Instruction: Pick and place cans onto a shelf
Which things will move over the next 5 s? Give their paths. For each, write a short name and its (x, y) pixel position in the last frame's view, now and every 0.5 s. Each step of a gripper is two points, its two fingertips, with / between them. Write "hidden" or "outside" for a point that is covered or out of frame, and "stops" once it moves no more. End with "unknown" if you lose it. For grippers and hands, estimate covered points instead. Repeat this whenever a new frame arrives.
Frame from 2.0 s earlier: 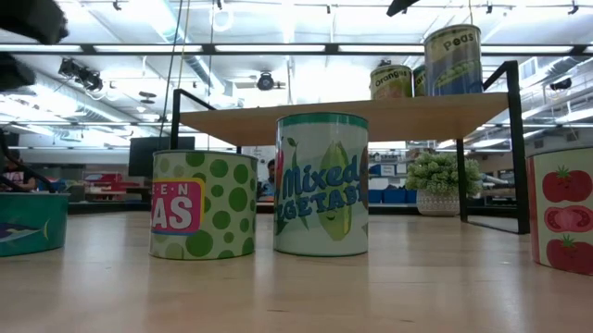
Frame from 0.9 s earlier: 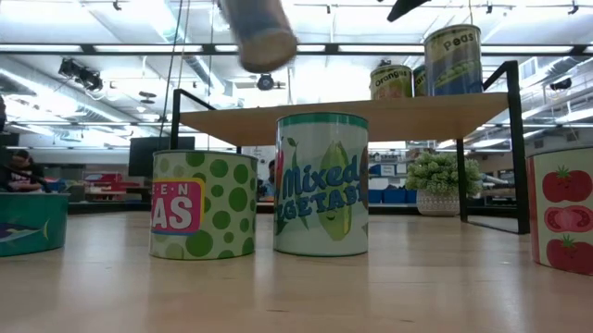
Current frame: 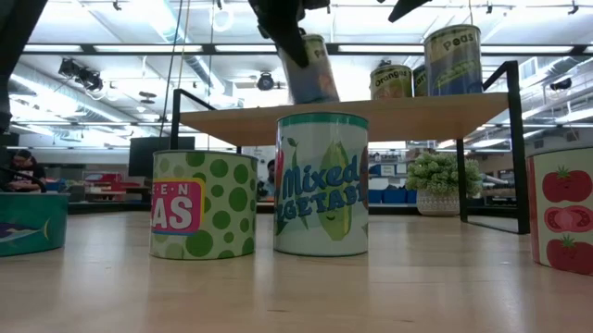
peaches can: (309, 73) (316, 70) (322, 69) (327, 75) (332, 74) (367, 74) (384, 75) stops
robot's left gripper: (309, 79)/(304, 65) (317, 74)/(311, 62) (317, 76)/(312, 65) (318, 70)/(311, 63) (301, 69)/(297, 62) (332, 69)/(339, 63) (339, 71)/(351, 63) (309, 53)/(315, 39) (301, 20)/(300, 2) outside outside
robot's right gripper: (378, 2)/(389, 20) (377, 2)/(390, 20) (377, 2)/(390, 20) (377, 2)/(390, 20) outside/(387, 18) outside/(386, 17) (374, 1)/(387, 18) outside/(400, 10) outside outside outside

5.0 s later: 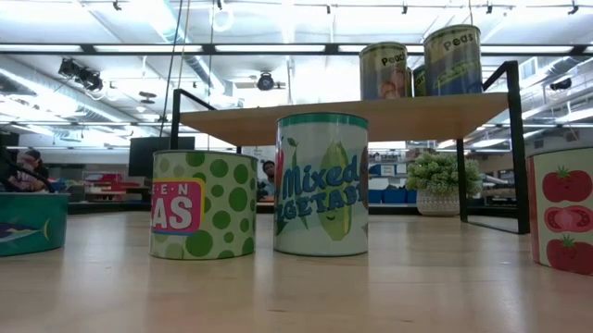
mixed vegetables can: (322, 184) (322, 184) (322, 184) (322, 184) (322, 184) (322, 180) (323, 161) (324, 141) (321, 115) (305, 59) (300, 37)
robot's left gripper: outside outside (64, 6)/outside (36, 13)/outside (31, 34)/outside (47, 56)/(28, 35) (50, 46)/(35, 20) (50, 44)/(35, 17) (59, 42)/(41, 14) (92, 59)/(76, 25) (73, 60)/(53, 24)
robot's right gripper: outside outside outside outside outside/(265, 23) (280, 40)/(275, 90) (313, 150)/(303, 157) (321, 204)/(308, 196) (317, 119)/(305, 133) (286, 3)/(284, 35) (288, 32)/(292, 51)

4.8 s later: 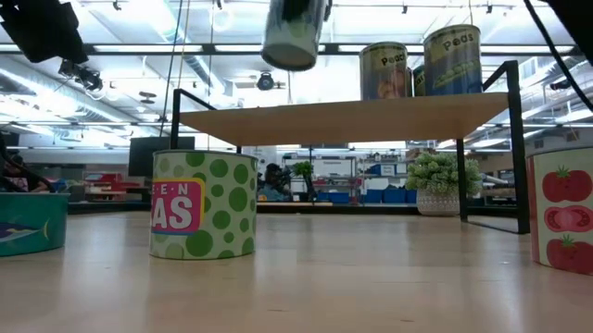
mixed vegetables can: (295, 26) (307, 53) (320, 81) (325, 88) (326, 89) (331, 88) (335, 91) (337, 95) (339, 100) stops
robot's left gripper: (81, 60)/(64, 26) (72, 55)/(54, 16) (120, 53)/(105, 32) (156, 77)/(158, 65) (176, 72)/(176, 60) (173, 76)/(172, 65) (173, 76)/(172, 65) (172, 75)/(170, 64) (171, 75)/(169, 63) stops
robot's right gripper: (287, 21)/(288, 44) (291, 59)/(296, 72) (307, 85)/(315, 94) (317, 92)/(321, 100) (315, 93)/(319, 102) (327, 94)/(330, 103) (327, 94)/(330, 105) (332, 110)/(334, 120) (336, 107)/(339, 118) (332, 92)/(335, 106) (326, 82)/(331, 96)

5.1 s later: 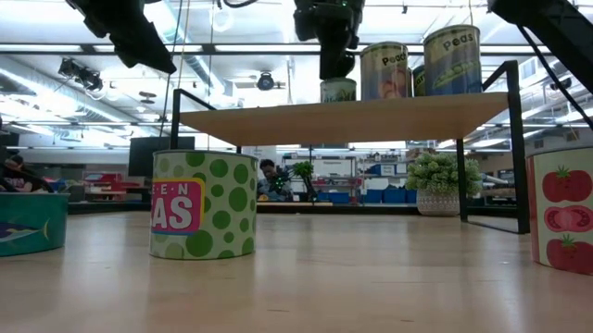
mixed vegetables can: (338, 101) (338, 101) (345, 99) (345, 99) (345, 99) (348, 99) (354, 98) stops
robot's left gripper: (174, 71)/(169, 59) (174, 71)/(170, 59) (174, 71)/(170, 59) (171, 69)/(165, 57) (180, 68)/(175, 58) (180, 69)/(175, 59) (180, 69)/(174, 59) (180, 69)/(174, 59) (174, 63)/(161, 55) (177, 60)/(165, 50) (183, 51)/(181, 30)
robot's right gripper: (322, 80)/(327, 95) (304, 71)/(311, 89) (321, 75)/(326, 93) (304, 72)/(310, 88) (308, 90)/(313, 98) (329, 89)/(317, 94) (341, 89)/(327, 91) (320, 71)/(312, 80) (348, 21)/(332, 52) outside/(380, 24) outside/(440, 22)

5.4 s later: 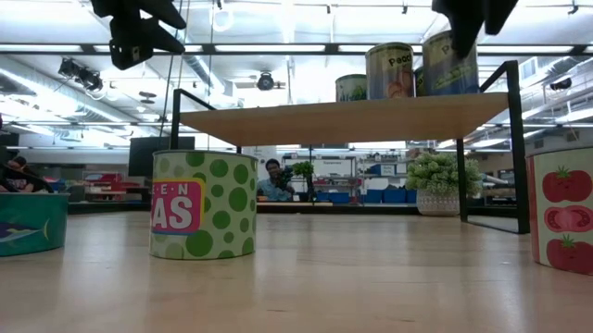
robot's left gripper: (182, 50)/(183, 27) (182, 49)/(184, 26) (182, 47)/(183, 23) (184, 43)/(183, 19) (185, 40)/(185, 16) (186, 40)/(184, 16) (179, 34)/(174, 8) (180, 34)/(175, 9) (181, 34)/(175, 9) (173, 28)/(165, 1) (146, 12)/outside
robot's right gripper: (492, 37)/(462, 58) (456, 52)/(441, 65) (420, 51)/(415, 65) (392, 59)/(391, 71) (349, 37)/(359, 60) (325, 55)/(336, 67) (338, 71)/(348, 80) (308, 52)/(324, 61) (308, 78)/(324, 88) (306, 57)/(321, 71) outside/(297, 25)

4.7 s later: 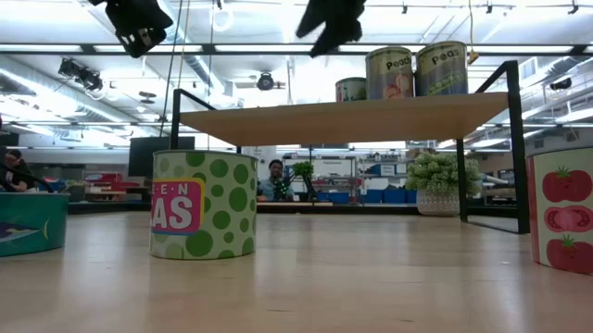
tomato can: (582, 211) (582, 211) (582, 211) (582, 211) (582, 211) (582, 211) (582, 211) (582, 211) (582, 211) (528, 172) (350, 19)
robot's left gripper: (168, 24)/outside outside outside outside outside outside outside (12, 86)/outside (12, 82)/outside (15, 82)/outside (53, 72)/outside
robot's right gripper: (297, 38)/(310, 56) outside/(297, 13) outside outside/(314, 22) outside/(319, 57) outside/(239, 50) (482, 2)/(390, 84) outside/(512, 152) outside/(527, 216) (586, 211)/(473, 201) (346, 14)/(327, 56)

